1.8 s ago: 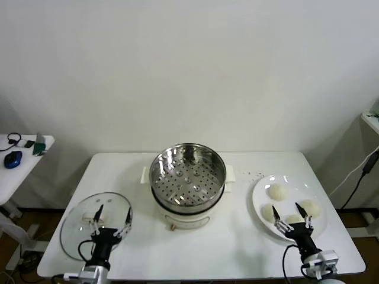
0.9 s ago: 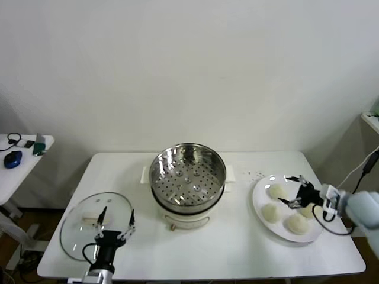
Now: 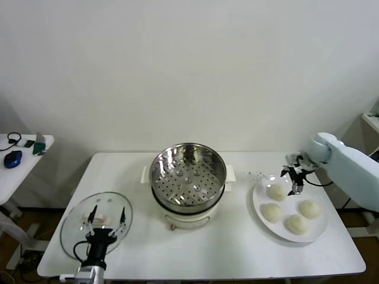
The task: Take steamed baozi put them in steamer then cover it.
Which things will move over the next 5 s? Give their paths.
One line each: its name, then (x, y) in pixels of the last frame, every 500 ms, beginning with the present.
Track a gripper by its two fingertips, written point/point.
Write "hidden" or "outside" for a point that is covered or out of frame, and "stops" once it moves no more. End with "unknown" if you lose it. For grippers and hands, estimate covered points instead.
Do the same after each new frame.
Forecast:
white baozi: (277, 192) (277, 192) (277, 192) (276, 190) (260, 159) (231, 134) (201, 149) (191, 161) (187, 167) stops
robot's left gripper: (98, 204)/(125, 205) (95, 204)/(122, 205) (94, 205)/(121, 206) (93, 205)/(120, 207) (94, 206)/(121, 208) (96, 207)/(123, 208) (93, 207)/(119, 209) (89, 208)/(116, 209) (89, 208)/(116, 209) (89, 206)/(116, 208) (92, 209)/(119, 211)
robot's right gripper: (284, 178)/(290, 197) (281, 182)/(289, 200) (278, 185)/(285, 202) (278, 185)/(284, 199) (264, 152)/(274, 166) (220, 129)/(235, 139) (191, 149)/(209, 153) (183, 163)/(200, 165) (179, 164)/(200, 166) (193, 148)/(214, 155) (245, 148)/(255, 168)

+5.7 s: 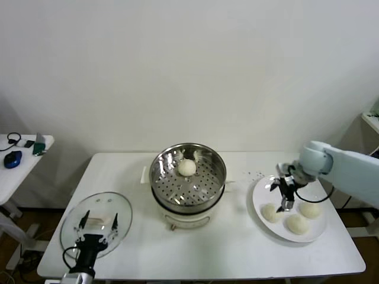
white baozi: (272, 212) (272, 212) (271, 212) (268, 199) (254, 153) (202, 141) (178, 166) (172, 181) (171, 184) stops
robot's left gripper: (90, 209)/(118, 211) (91, 212)/(118, 214) (92, 212)/(120, 214) (93, 212)/(121, 215) (99, 209)/(126, 212) (101, 207)/(129, 211) (100, 207)/(127, 211) (98, 206)/(125, 210) (98, 205)/(125, 209) (98, 206)/(125, 210) (94, 212)/(121, 215)
robot's right gripper: (274, 194)/(280, 215) (275, 202)/(280, 222) (273, 205)/(277, 222) (272, 194)/(275, 210) (253, 145)/(254, 161) (204, 138)/(205, 154) (179, 163)/(182, 178) (174, 175)/(177, 192) (177, 169)/(181, 188) (221, 157)/(228, 177) (269, 178)/(277, 199)

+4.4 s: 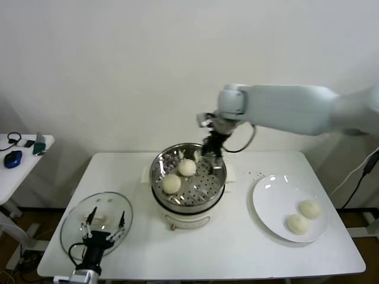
white baozi: (297, 224) (297, 224) (297, 224) (297, 224) (297, 223) (294, 217) (274, 183) (229, 156) (197, 175) (193, 190) (191, 197)
robot's left gripper: (98, 205)/(125, 209) (95, 210)/(122, 213) (93, 216)/(120, 218) (93, 218)/(120, 220) (95, 218)/(122, 220) (95, 218)/(122, 220) (97, 217)/(124, 220) (97, 218)/(124, 220) (95, 219)/(122, 222) stops
robot's right gripper: (209, 156)/(216, 176) (261, 172)/(270, 193) (287, 201)/(296, 222) (295, 211)/(305, 233) (297, 216)/(306, 236) (296, 215)/(304, 232) (269, 178)/(281, 193) (222, 153)/(241, 160) (190, 174)/(209, 174) (186, 194)/(205, 191) (182, 196)/(205, 192)

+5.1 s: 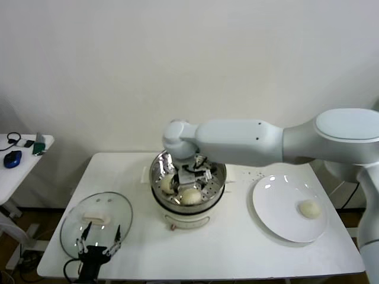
white baozi: (310, 208) (310, 208) (310, 208) (309, 208) (309, 208) (308, 207) (306, 203) (274, 181) (235, 155) (214, 156) (205, 173)
robot's left gripper: (93, 220)/(121, 223) (94, 217)/(122, 220) (95, 214)/(123, 217) (96, 213)/(123, 217) (97, 214)/(124, 217) (97, 216)/(124, 219) (97, 216)/(124, 219) (103, 215)/(130, 219) (108, 213)/(135, 219) stops
robot's right gripper: (181, 193)/(205, 189) (202, 160)/(225, 167) (261, 155)/(273, 174) (297, 184)/(305, 205) (311, 196)/(318, 216) (310, 200)/(317, 220) (310, 200)/(315, 216) (288, 163)/(290, 178) (239, 135)/(241, 151) (210, 150)/(213, 166) (207, 166)/(211, 182)

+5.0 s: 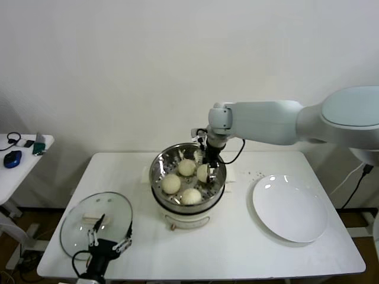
glass lid with cream handle: (96, 226) (96, 226) (96, 226) (96, 226) (96, 226) (96, 226) (96, 226) (96, 226) (97, 225) (95, 224) (82, 212)
robot's left gripper: (106, 213)/(133, 220) (106, 212)/(133, 219) (99, 207)/(126, 213) (96, 207)/(123, 214) (94, 207)/(117, 218) (96, 202)/(106, 219) (94, 203)/(96, 220) (94, 198)/(95, 214) (95, 196)/(98, 207) (99, 200)/(99, 202) (87, 190)/(87, 191)
robot's right gripper: (207, 166)/(211, 182) (206, 165)/(211, 183) (206, 142)/(209, 163) (210, 119)/(202, 140) (245, 112)/(227, 124) (278, 144)/(257, 150) (293, 166)/(271, 170) (296, 173)/(274, 178) (291, 179)/(270, 185) stops

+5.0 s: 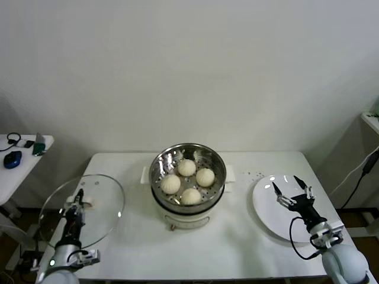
glass lid with cream handle: (82, 212) (72, 191) (113, 168) (156, 164) (182, 168) (188, 172) stops
robot's left gripper: (87, 190)/(87, 191) (71, 167)/(72, 169) (99, 144)/(101, 145) (147, 137)/(148, 138) (182, 142)/(182, 143) (189, 146)/(189, 148) (188, 149)/(189, 150) (189, 149)/(189, 151) (187, 147)/(188, 154) (179, 144)/(183, 161) (157, 146)/(167, 164)
robot's right gripper: (293, 179)/(271, 185) (291, 177)/(269, 184) (287, 175)/(266, 181) (297, 176)/(276, 182) (301, 178)/(280, 183) (301, 177)/(280, 183) (300, 177)/(279, 182) (300, 176)/(279, 181) (300, 176)/(279, 181) (302, 175)/(280, 179) (299, 175)/(277, 179)

